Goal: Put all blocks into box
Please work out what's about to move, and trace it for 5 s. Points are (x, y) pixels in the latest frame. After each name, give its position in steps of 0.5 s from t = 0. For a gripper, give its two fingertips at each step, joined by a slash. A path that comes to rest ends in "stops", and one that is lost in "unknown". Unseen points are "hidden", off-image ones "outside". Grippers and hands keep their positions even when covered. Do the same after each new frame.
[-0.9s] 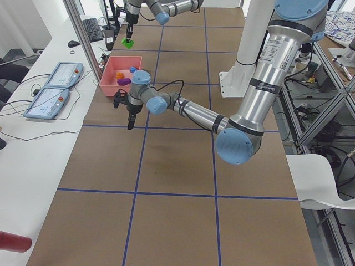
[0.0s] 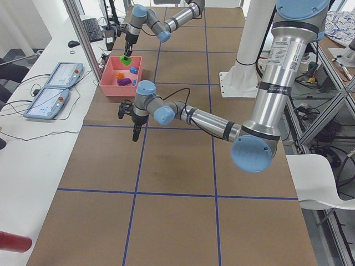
green block: (126, 60) (128, 64) (130, 69) (132, 73) stops
robot's left gripper: (135, 141)/(137, 128) (137, 141)/(140, 129) (139, 141)/(143, 128) (136, 151)/(143, 137) (130, 161)/(140, 146) (131, 172)/(140, 156) (132, 185)/(141, 168) (139, 186)/(146, 167) (150, 184)/(155, 164) (150, 188)/(155, 169) (148, 186)/(153, 167)
robot's right gripper: (125, 61)/(125, 58) (124, 58)/(123, 52) (132, 44)/(132, 36) (146, 30)/(145, 23) (153, 18)/(154, 13) (160, 16)/(161, 12) (167, 11)/(167, 7) (171, 8)/(171, 5) (175, 7)/(175, 3) (177, 5)/(177, 1) (178, 3)/outside

